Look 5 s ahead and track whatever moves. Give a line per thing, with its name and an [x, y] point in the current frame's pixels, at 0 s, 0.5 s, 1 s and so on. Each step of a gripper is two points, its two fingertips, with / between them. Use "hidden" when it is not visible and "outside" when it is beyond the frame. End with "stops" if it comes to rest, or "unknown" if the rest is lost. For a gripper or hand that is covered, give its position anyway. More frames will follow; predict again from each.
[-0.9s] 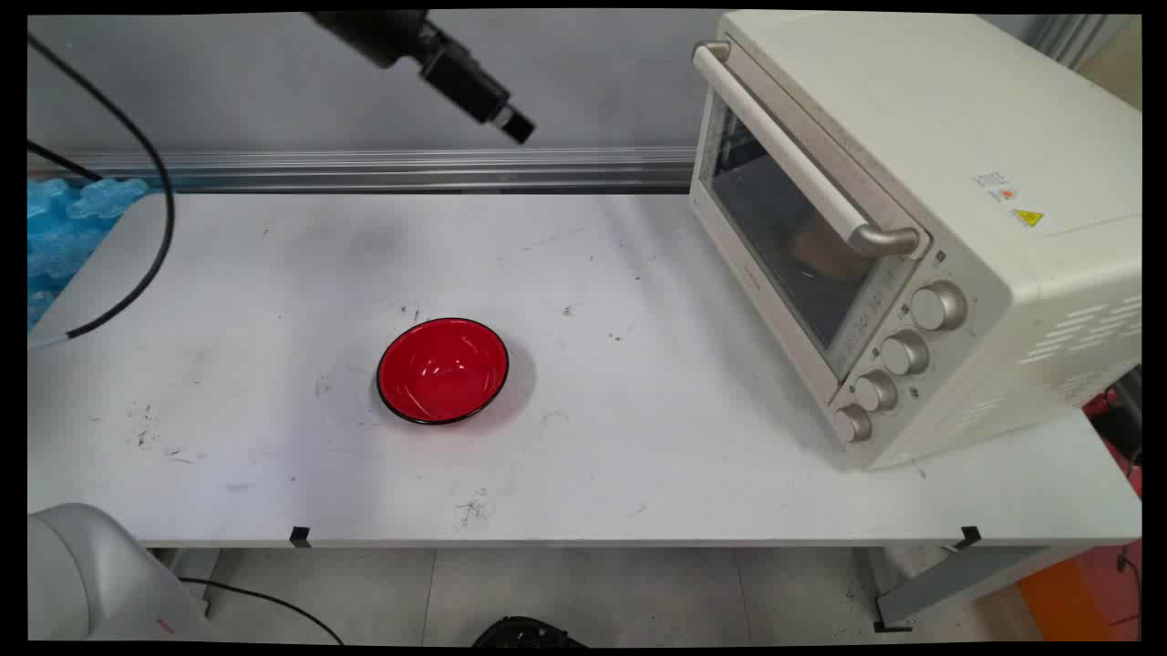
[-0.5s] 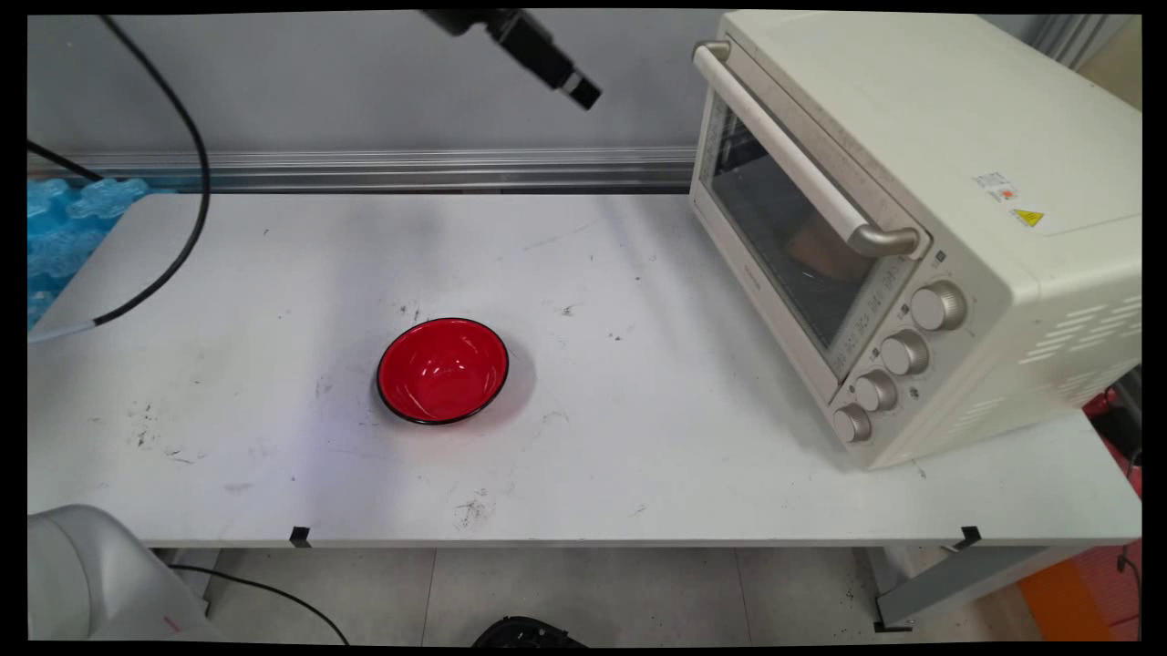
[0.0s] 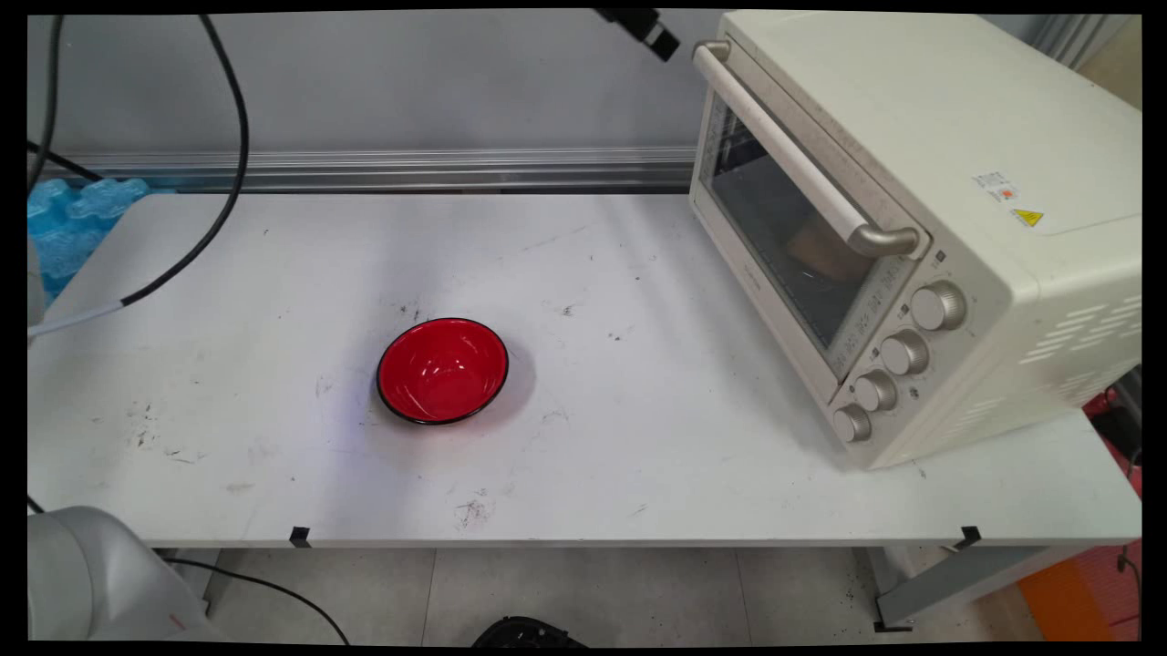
glass oven door with handle: [790, 210] [790, 210] [790, 210] [790, 210] [790, 210] [790, 210] [790, 210] [789, 210] [783, 212] [770, 217] [752, 224]
black robot gripper: [671, 51]/[666, 47] [716, 44]/[709, 40] [760, 36]/[753, 33] [776, 57]/[769, 52] [785, 79]/[777, 74] [793, 98]/[786, 90] [793, 114]/[785, 107] [789, 123]/[782, 115] [778, 130]/[770, 123] [752, 142]/[745, 135] [716, 161]/[709, 153]

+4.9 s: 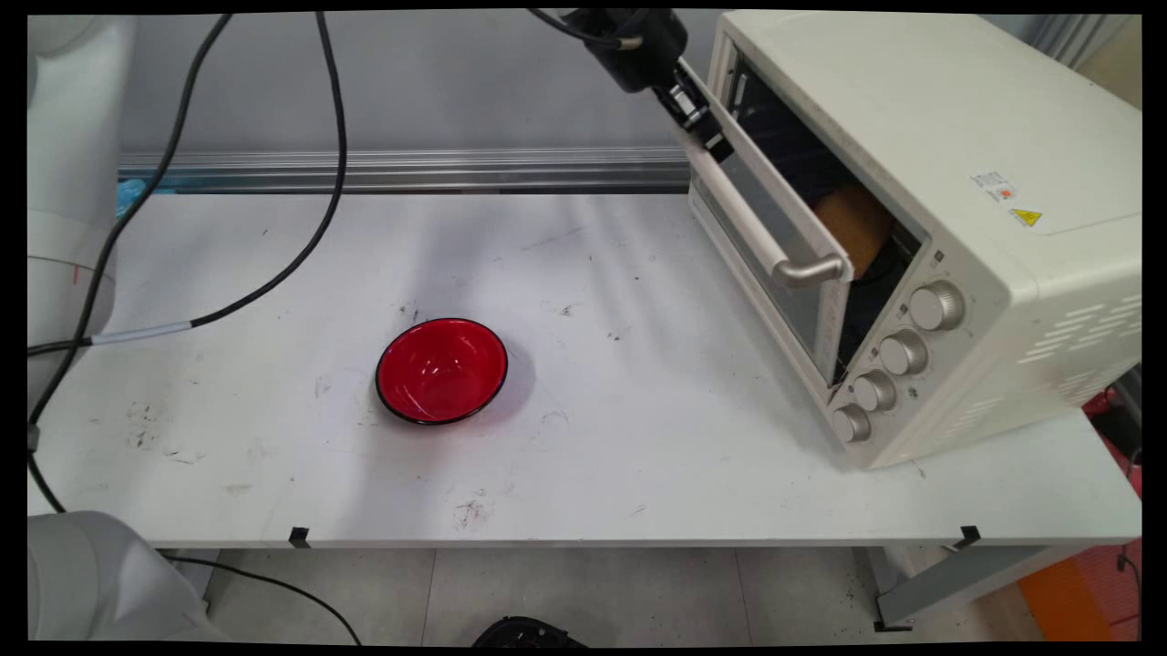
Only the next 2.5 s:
glass oven door with handle: [757, 222] [738, 230] [724, 239] [718, 245] [704, 257] [687, 273]
black robot gripper: [726, 155]/[718, 148] [691, 176]/[684, 169] [669, 190]/[662, 182] [657, 200]/[651, 193] [634, 220]/[629, 213] [607, 256]/[602, 247]

